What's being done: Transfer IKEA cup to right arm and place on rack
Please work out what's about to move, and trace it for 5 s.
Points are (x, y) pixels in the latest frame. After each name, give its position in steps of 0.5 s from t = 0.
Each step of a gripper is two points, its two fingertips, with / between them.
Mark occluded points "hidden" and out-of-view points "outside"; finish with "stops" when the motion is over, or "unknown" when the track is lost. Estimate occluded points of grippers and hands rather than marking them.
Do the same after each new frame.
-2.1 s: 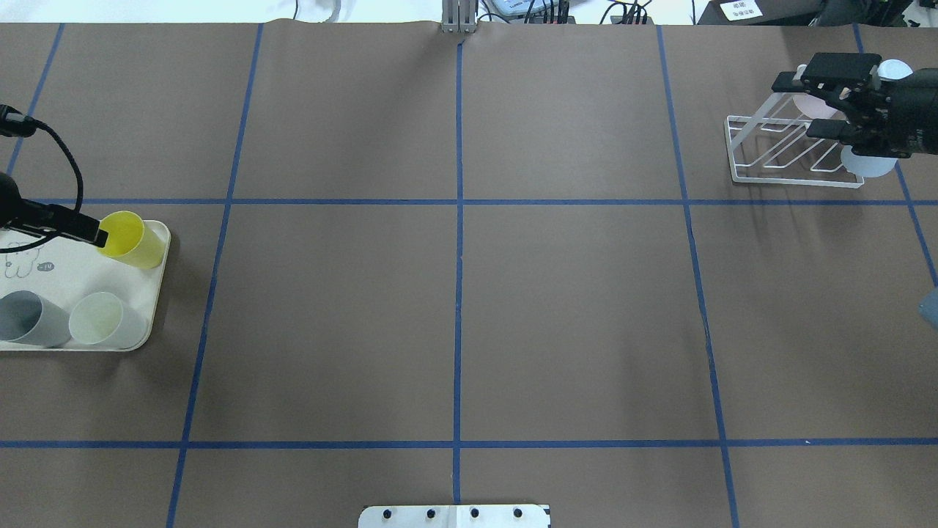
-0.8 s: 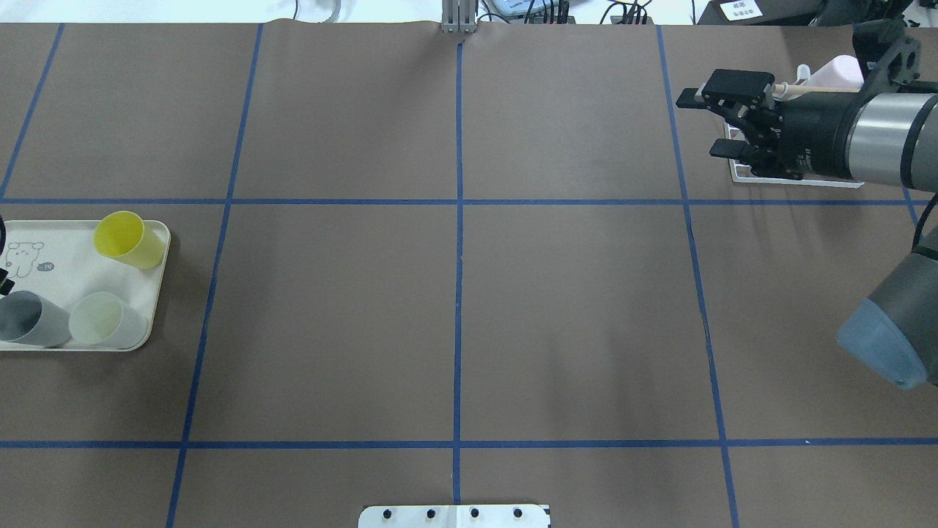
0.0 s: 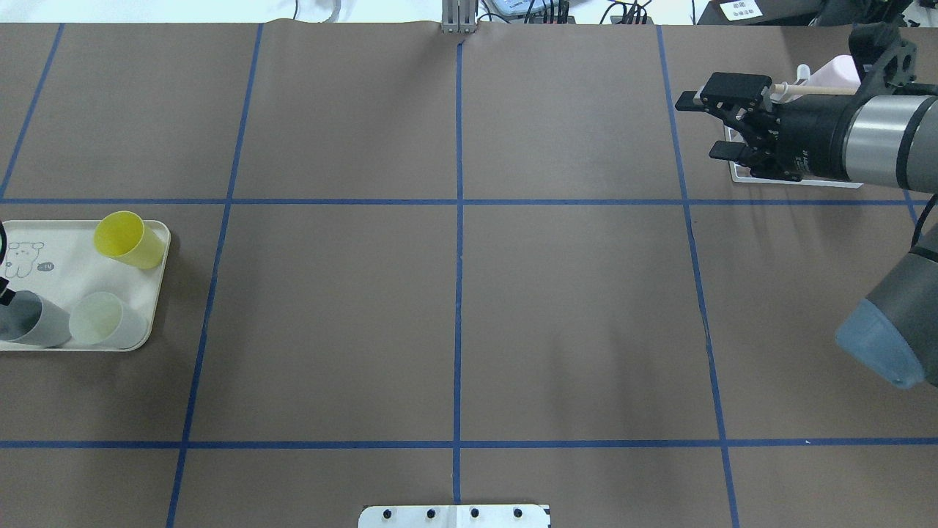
grey cup: (31, 318) (31, 318) (31, 318) (31, 316) (23, 304) (6, 228) (30, 107) (142, 93) (254, 78) (351, 94) (420, 103)
robot's left gripper: outside/(9, 301) outside/(13, 305) outside/(21, 316) outside/(10, 314) outside outside outside (134, 84)/(135, 83) (259, 104)/(260, 103) (359, 124)/(360, 123) (415, 138)/(415, 137)
robot's right gripper: (679, 104)/(710, 147) (679, 104)/(710, 148) (679, 105)/(711, 148) (679, 105)/(711, 148) (679, 104)/(710, 147) (679, 104)/(710, 147) (679, 104)/(710, 148) (676, 98)/(705, 145) (670, 84)/(692, 137) (663, 82)/(675, 143) (617, 80)/(626, 145)

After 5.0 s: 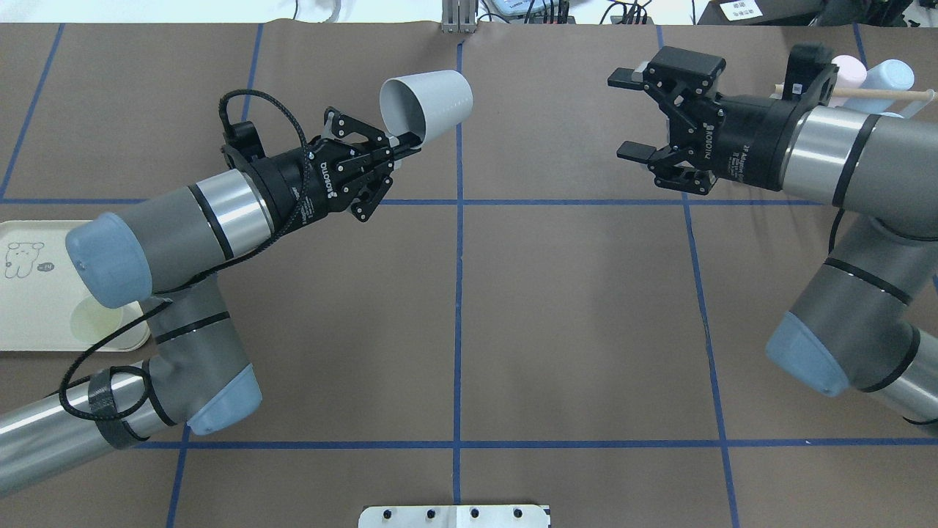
grey cup: (427, 104) (446, 102) (466, 101) (483, 104) (496, 112) (509, 121) (517, 126) (518, 127) (521, 130) (532, 127) (549, 119)
robot's left gripper: (417, 140)/(417, 138) (430, 140)/(430, 138) (461, 137)/(461, 135) (484, 149)/(484, 147) (499, 159)/(499, 158) (512, 168)/(512, 166) (514, 168)/(513, 167) (515, 170)/(514, 168) (517, 174)/(516, 172) (517, 176)/(516, 174) (517, 202)/(507, 153)
robot's right gripper: (610, 80)/(619, 146) (557, 74)/(562, 143) (533, 72)/(538, 141) (526, 75)/(533, 143) (526, 75)/(533, 143) (526, 75)/(533, 143) (526, 76)/(533, 143) (526, 76)/(533, 143) (526, 76)/(533, 143) (523, 83)/(529, 139) (523, 87)/(528, 133)

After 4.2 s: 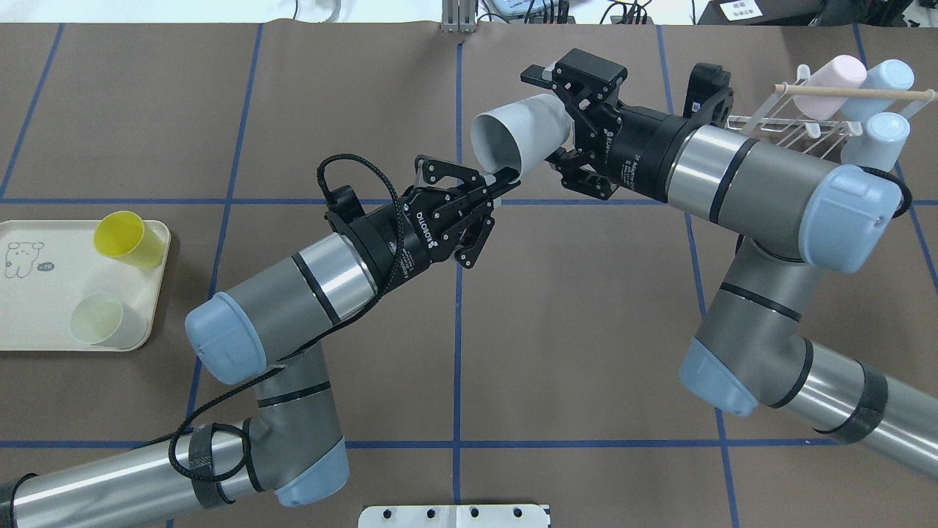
grey cup: (522, 132) (539, 124) (556, 116) (573, 108) (658, 86) (743, 70) (802, 72) (834, 78) (853, 98) (860, 112) (852, 116)
robot's left gripper: (517, 175)/(517, 173) (519, 183)/(515, 166) (513, 214)/(500, 148) (510, 211)/(498, 145) (500, 202)/(504, 145) (486, 205)/(514, 164) (462, 195)/(503, 163) (423, 177)/(475, 147) (353, 163)/(414, 143) (314, 162)/(377, 146) (313, 163)/(375, 147)
robot's right gripper: (525, 77)/(533, 143) (521, 88)/(527, 135) (527, 82)/(532, 128) (572, 59)/(579, 102) (654, 36)/(670, 69) (752, 24)/(780, 48) (813, 22)/(853, 38) (851, 30)/(897, 44) (871, 51)/(918, 61) (872, 64)/(919, 73) (861, 74)/(907, 83)

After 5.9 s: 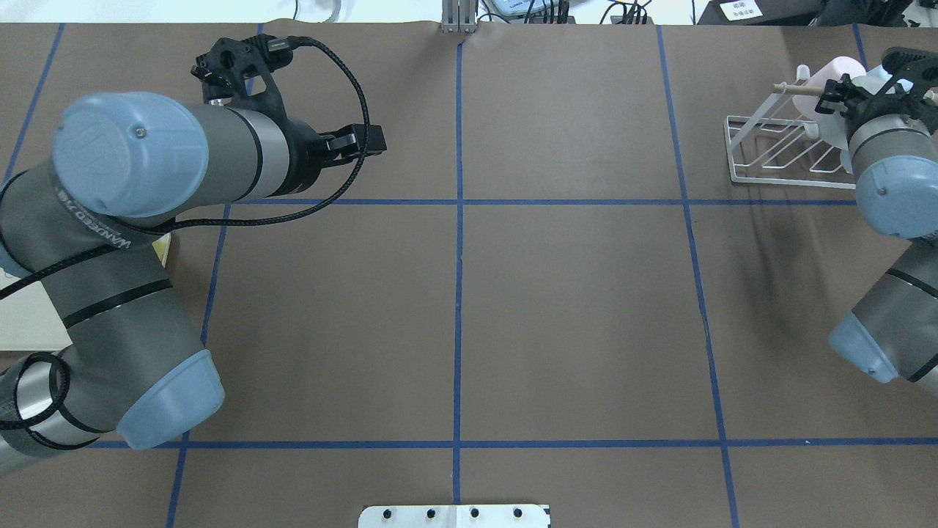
grey cup: (838, 123) (842, 126) (846, 129) (850, 133) (850, 133) (848, 136) (844, 140) (839, 144) stops
robot's left gripper: (313, 164)/(375, 147) (313, 165)/(376, 149) (314, 166)/(376, 150) (314, 167)/(377, 150) (315, 167)/(377, 151) (315, 167)/(377, 151) (315, 167)/(377, 151) (314, 168)/(377, 151) (274, 159)/(337, 144) (176, 143)/(246, 140) (84, 183)/(151, 193)
robot's right gripper: (845, 80)/(891, 88) (846, 83)/(892, 91) (850, 83)/(895, 91) (854, 82)/(900, 90) (855, 83)/(901, 90) (858, 86)/(904, 93) (854, 85)/(920, 96) (851, 76)/(919, 85) (836, 66)/(903, 75) (816, 67)/(876, 81) (767, 70)/(811, 102)

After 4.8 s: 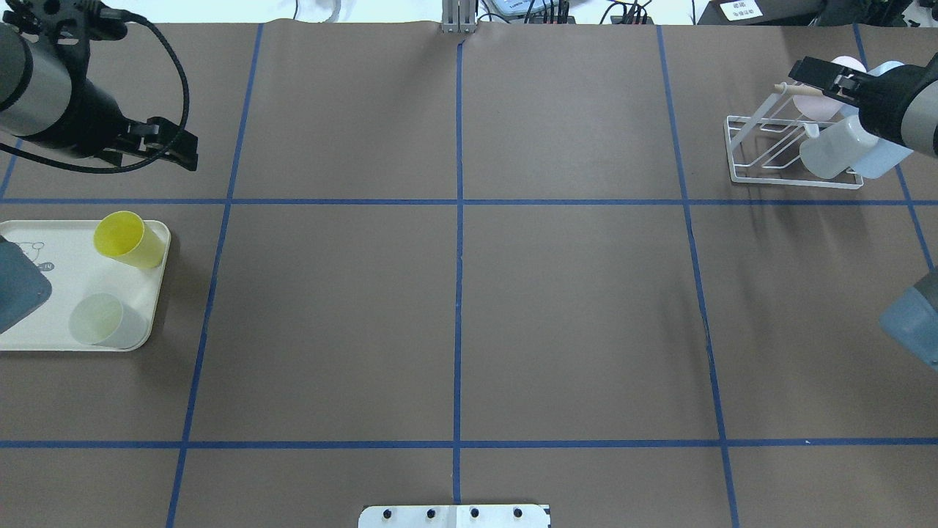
robot's left gripper: (124, 160)/(193, 165) (60, 212)/(123, 223) (32, 248)/(93, 260) (20, 266)/(80, 276) (23, 290)/(83, 298) (11, 318)/(66, 318) (40, 303)/(94, 301) (57, 304)/(105, 302) (65, 309)/(108, 308) (77, 320)/(111, 320) (84, 324)/(93, 324)
robot's right gripper: (793, 69)/(846, 91) (741, 62)/(777, 105) (706, 51)/(733, 106) (693, 61)/(722, 115) stops

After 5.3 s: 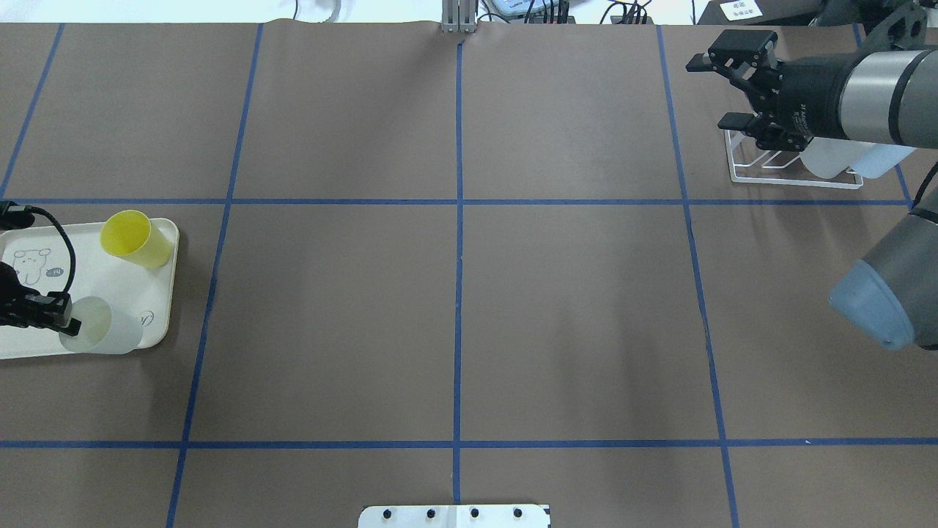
cream white cup: (100, 326) (149, 247) (201, 171) (309, 153) (381, 149) (423, 138) (428, 125) (421, 107) (432, 109) (448, 120) (464, 131)
robot's left gripper: (68, 329)/(70, 329) (77, 281)/(79, 281) (175, 189)/(177, 188) (295, 176)/(296, 175) (378, 174)/(378, 173) (416, 168)/(417, 167) (419, 153)/(418, 151) (414, 140)/(414, 138) (428, 143)/(428, 141) (449, 155)/(448, 153) (465, 169)/(465, 167)
robot's right gripper: (691, 67)/(720, 119) (688, 67)/(717, 119) (685, 65)/(712, 118) (683, 59)/(707, 114) (673, 55)/(689, 115) (623, 37)/(629, 109) (539, 66)/(544, 137) (514, 75)/(520, 145) (498, 78)/(505, 147) stops

